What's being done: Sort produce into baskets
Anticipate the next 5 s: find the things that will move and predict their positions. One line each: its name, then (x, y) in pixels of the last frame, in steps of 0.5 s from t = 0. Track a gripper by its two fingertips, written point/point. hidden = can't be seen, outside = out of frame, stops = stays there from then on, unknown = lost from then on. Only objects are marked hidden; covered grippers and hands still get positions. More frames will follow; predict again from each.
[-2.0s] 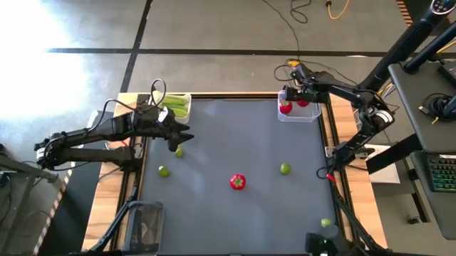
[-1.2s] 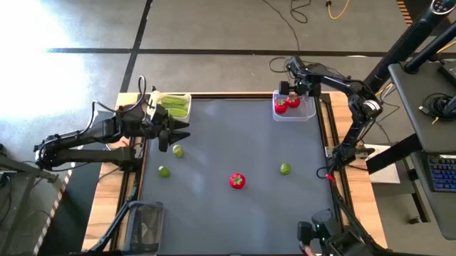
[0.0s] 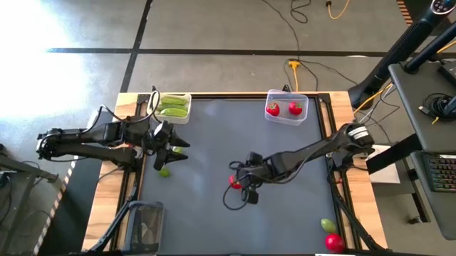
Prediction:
red tomato: (237, 181) (237, 182) (238, 173) (256, 132) (278, 95) stops
robot's left gripper: (190, 147)/(188, 157) (190, 147)/(188, 158) (190, 144)/(190, 154) (192, 142)/(192, 153) (200, 134)/(203, 144) (199, 127)/(202, 138) (195, 129)/(198, 140) (199, 128)/(200, 141) (200, 136)/(199, 150) (200, 140)/(198, 154) (199, 142)/(198, 155)
robot's right gripper: (239, 188)/(242, 171) (234, 190)/(237, 173) (236, 188)/(238, 172) (257, 122)/(264, 112) (276, 101)/(285, 94) (270, 99)/(281, 91) (274, 106)/(287, 98) (300, 189)/(316, 179) (323, 248)/(339, 236) (332, 254)/(343, 238) (332, 250)/(342, 237)

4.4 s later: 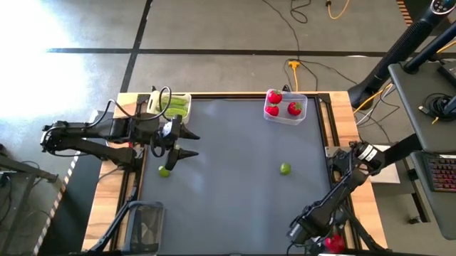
red tomato: (335, 242) hidden hidden hidden hidden (282, 112) stops
robot's left gripper: (200, 140)/(199, 154) (199, 142)/(198, 155) (198, 140)/(197, 154) (196, 146)/(193, 159) (193, 148)/(188, 161) (193, 155)/(190, 167) (177, 151)/(184, 164) (166, 146)/(181, 151) (176, 153)/(188, 153) (196, 157)/(201, 159) (146, 216)/(149, 221)
robot's right gripper: (332, 253)/(345, 237) (333, 251)/(344, 236) (311, 247)/(323, 238) (265, 155)/(277, 151) (278, 106)/(289, 110) (276, 105)/(290, 109) (257, 111)/(271, 106) (265, 152)/(275, 141) (267, 156)/(276, 144) (273, 151)/(284, 140) (280, 143)/(294, 135)

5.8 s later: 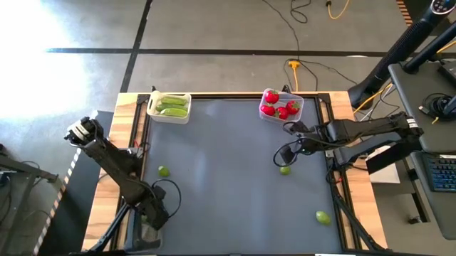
dark translucent basket: (144, 225) (144, 225) (144, 225) (144, 225) (144, 225) (144, 225) (144, 225) (144, 225) (167, 213) (169, 210) (169, 208)
light green lime: (145, 217) (144, 211) (143, 208) (143, 208) (143, 208) (143, 208) (143, 208) (143, 208) (173, 196) (174, 194) (176, 193)
green lime: (164, 171) (164, 171) (165, 172) (170, 176) (177, 181) hidden hidden hidden (152, 210) (159, 202) (163, 197)
robot's left gripper: (144, 213)/(151, 220) (144, 184)/(153, 197) (160, 169)/(172, 176) (165, 171)/(176, 175) (181, 182)/(184, 184) (174, 178)/(185, 182) (175, 181)/(185, 185) (172, 189)/(176, 194) (152, 207)/(155, 214) (165, 196)/(170, 203) (158, 193)/(167, 204)
robot's right gripper: (282, 151)/(295, 142) (285, 145)/(298, 135) (286, 151)/(298, 141) (287, 155)/(300, 145) (290, 163)/(300, 150) (292, 166)/(299, 151) (289, 181)/(299, 168) (268, 200)/(280, 189) (259, 205)/(272, 193) (273, 196)/(286, 183) (276, 169)/(293, 165)

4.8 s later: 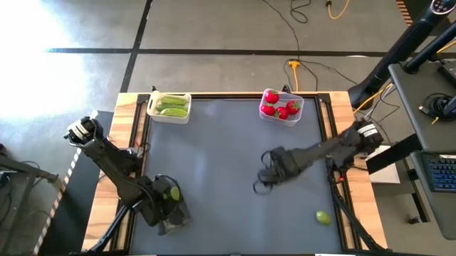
robot's left gripper: (159, 193)/(167, 203) (165, 185)/(173, 197) (198, 181)/(205, 192) (187, 191)/(188, 204) (199, 185)/(202, 197) (219, 181)/(220, 197) (224, 185)/(224, 200) (226, 187)/(221, 201) (224, 193)/(223, 200) (183, 209)/(183, 217) (170, 206)/(173, 213)
robot's right gripper: (277, 175)/(293, 166) (279, 170)/(295, 168) (265, 171)/(273, 169) (226, 192)/(229, 184) (224, 197)/(226, 185) (249, 201)/(253, 184) (257, 209)/(262, 194) (251, 223)/(256, 208) (254, 214)/(258, 199) (251, 202)/(256, 188) (256, 204)/(263, 192)

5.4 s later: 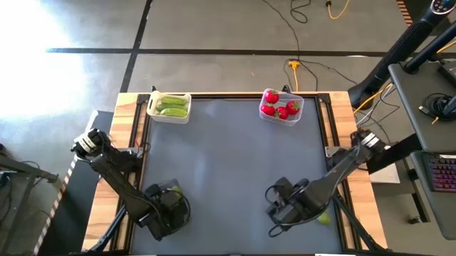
light green lime: (323, 218) (323, 218) (323, 218) (321, 219) hidden hidden hidden (234, 188) stops
robot's left gripper: (168, 203)/(173, 212) (173, 198)/(181, 212) (180, 192)/(186, 207) (200, 196)/(205, 211) (195, 205)/(198, 220) (195, 207)/(199, 221) (192, 212)/(197, 226) (199, 200)/(203, 214) (230, 179)/(231, 195) (236, 179)/(235, 194) (241, 184)/(240, 198)
robot's right gripper: (277, 206)/(288, 196) (308, 215)/(320, 205) (321, 225)/(333, 212) (317, 228)/(325, 218) (286, 225)/(291, 219) (245, 199)/(248, 191) (234, 195)/(237, 183) (242, 219)/(250, 202) (263, 252)/(272, 237) (264, 247)/(274, 230) (266, 233)/(276, 216)

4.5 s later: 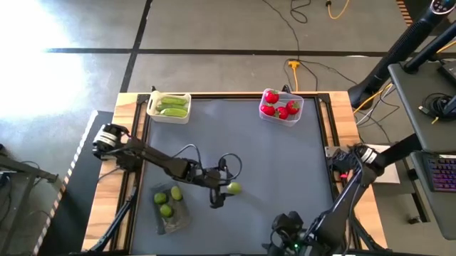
light green lime: (234, 188) (235, 190) hidden (181, 210) (179, 210) (180, 214) (183, 218) stops
robot's left gripper: (236, 179)/(235, 194) (241, 184)/(240, 198) (231, 190)/(231, 198) (187, 206)/(188, 215) (180, 202)/(182, 210) (177, 204)/(181, 216) (174, 195)/(175, 211) (190, 166)/(191, 184) (207, 137)/(211, 150) (222, 132)/(223, 143) (202, 130)/(202, 141)
robot's right gripper: (264, 247)/(274, 230) (266, 233)/(276, 216) (263, 209)/(271, 191) (235, 189)/(239, 169) (234, 193)/(237, 174) (237, 197)/(239, 178) (234, 180)/(236, 160) (237, 163)/(238, 143) (269, 153)/(275, 138) (272, 157)/(273, 139) (284, 156)/(284, 138)

